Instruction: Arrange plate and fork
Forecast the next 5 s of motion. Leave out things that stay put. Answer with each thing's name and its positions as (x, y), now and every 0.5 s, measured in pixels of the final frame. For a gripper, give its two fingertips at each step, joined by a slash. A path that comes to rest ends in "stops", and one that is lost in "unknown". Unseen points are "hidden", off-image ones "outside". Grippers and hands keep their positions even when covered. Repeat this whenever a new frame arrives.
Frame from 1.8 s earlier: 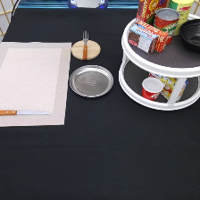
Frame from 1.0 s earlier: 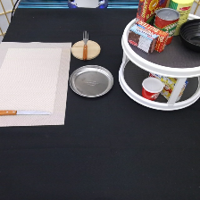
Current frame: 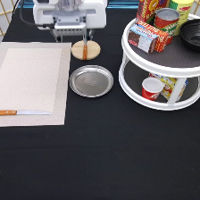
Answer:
round metal plate: (92, 81) (92, 81) (92, 81) (92, 81) (91, 81) (86, 82) (74, 83) (58, 82) (42, 82) (29, 83) (23, 83)
gripper: (62, 41)/(86, 41) (67, 57)/(91, 56) (71, 69)/(94, 68) (73, 79)/(94, 78) (74, 83)/(95, 81) (71, 83)/(92, 82) (61, 83)/(81, 83) (45, 81)/(65, 82) (30, 81)/(50, 83) (15, 83)/(36, 85) (8, 83)/(29, 85)

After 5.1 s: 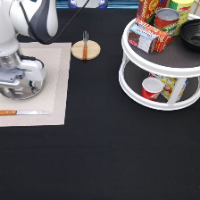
gripper: (9, 83)/(31, 86) (19, 80)/(43, 81) (27, 61)/(51, 64) (38, 49)/(62, 52) (52, 40)/(76, 43) (65, 37)/(88, 38) (74, 38)/(94, 38) (75, 35)/(95, 35) (75, 40)/(94, 40) (75, 48)/(93, 48) (78, 51)/(96, 50)

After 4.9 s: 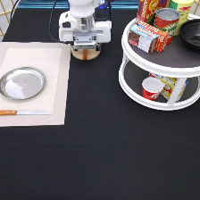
fork with wooden handle: (85, 46) (85, 46) (85, 46) (85, 46) (85, 46) (82, 44) (74, 40) (66, 36) (59, 34) (52, 37) (44, 39)
gripper: (78, 51)/(96, 50) (78, 51)/(96, 51) (78, 51)/(96, 51) (80, 51)/(92, 51) (84, 51)/(87, 51) (81, 50)/(85, 50) (67, 38)/(71, 39) (56, 36)/(59, 36) (54, 37)/(57, 38) (45, 39)/(47, 40) (35, 40)/(37, 41)

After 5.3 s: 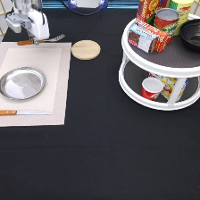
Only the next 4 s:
fork with wooden handle: (41, 41) (40, 44) (40, 47) (39, 49) (37, 50) stops
gripper: (34, 42)/(35, 44) (36, 48)/(37, 50) (35, 49)/(35, 50) (32, 50)/(32, 52) (30, 50)/(30, 52) (30, 49)/(28, 54) (35, 43)/(31, 52) (46, 28)/(45, 36) (54, 14)/(61, 23)

